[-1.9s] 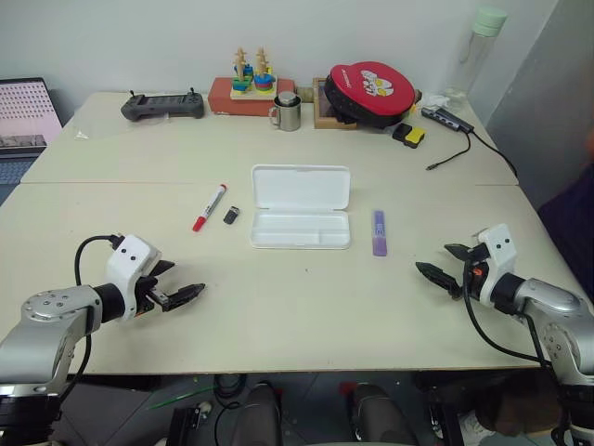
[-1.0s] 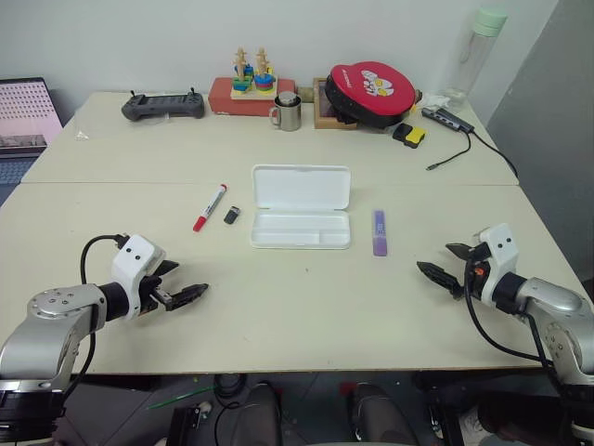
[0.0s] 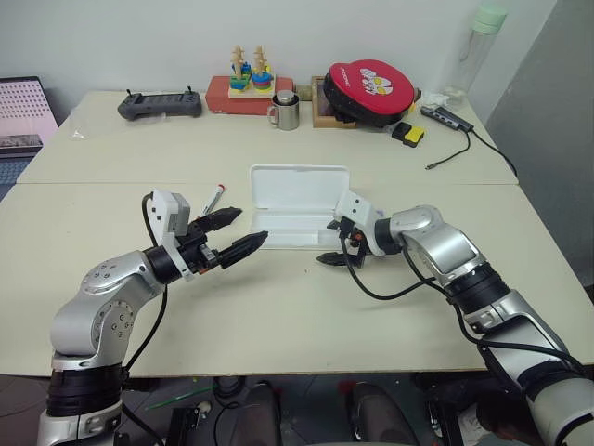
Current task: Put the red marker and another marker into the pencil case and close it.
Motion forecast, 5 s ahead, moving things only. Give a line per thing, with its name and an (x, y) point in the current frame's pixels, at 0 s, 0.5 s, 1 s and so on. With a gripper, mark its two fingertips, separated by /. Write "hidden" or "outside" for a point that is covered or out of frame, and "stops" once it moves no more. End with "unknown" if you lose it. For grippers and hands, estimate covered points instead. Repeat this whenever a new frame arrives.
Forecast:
white plastic pencil case: (301, 207) (303, 209) (295, 227) (291, 238) stops
red and white marker: (210, 207) (210, 207) (210, 207) (210, 207) (210, 207) (210, 207) (209, 206) (214, 205) (251, 223) (289, 242) (302, 256)
left gripper: (268, 232)/(242, 210) (265, 235)/(238, 213) (252, 241)/(224, 219) (226, 233)/(195, 217) (212, 225)/(179, 214) (213, 222)/(188, 215) (209, 221)/(195, 217) (211, 221)/(205, 218) (241, 234)/(237, 228) (271, 247)/(269, 239) (294, 254)/(291, 235)
right gripper: (316, 258)/(327, 227) (323, 255)/(325, 245) (316, 269)/(317, 265) (314, 286)/(314, 273) (305, 230)/(322, 199) (305, 211)/(327, 177) (303, 208)/(325, 173) (305, 212)/(326, 176) (321, 231)/(341, 194) (337, 251)/(356, 213) (347, 256)/(368, 222)

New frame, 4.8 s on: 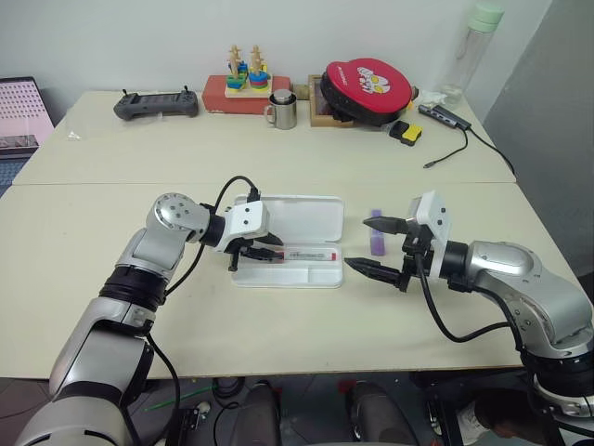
purple highlighter: (379, 233) (379, 233) (380, 232) (379, 202) (338, 201) (284, 263) (281, 263) (277, 270) (277, 273) stops
left gripper: (283, 256)/(283, 243) (310, 251)/(302, 223) (329, 242)/(316, 204) (317, 233)/(302, 196) (270, 251)/(254, 217) (235, 278)/(218, 247) (234, 277)/(215, 245) (233, 271)/(212, 243) (226, 246)/(200, 229) (231, 229)/(203, 217) (244, 223)/(222, 210)
right gripper: (343, 259)/(363, 221) (353, 250)/(374, 223) (365, 243)/(383, 227) (373, 216)/(385, 207) (338, 217)/(350, 204) (290, 276)/(296, 258) (285, 275)/(290, 257) (278, 273)/(283, 249) (265, 251)/(277, 213) (259, 232)/(276, 188) (265, 217)/(286, 177)

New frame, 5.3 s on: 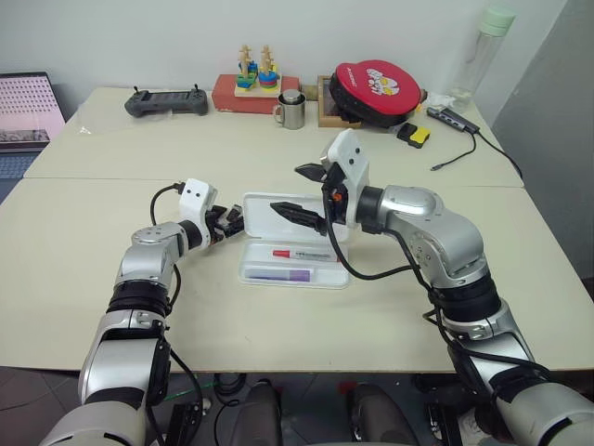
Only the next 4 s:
small black eraser: (234, 214) (232, 213) (222, 153) (330, 223) (328, 266) (327, 278) stops
left gripper: (244, 220)/(227, 208) (238, 214)/(231, 210) (228, 158)/(223, 154) (332, 228)/(328, 223) (332, 269)/(330, 263) (338, 282)/(331, 256) (296, 252)/(278, 221) (268, 230)/(246, 204) (246, 212)/(220, 190)
right gripper: (270, 204)/(294, 169) (271, 203)/(297, 169) (298, 201)/(319, 162) (347, 253)/(362, 212) (352, 265)/(368, 225) (350, 262)/(368, 223) (322, 197)/(342, 166) (314, 195)/(324, 179) (304, 197)/(307, 191)

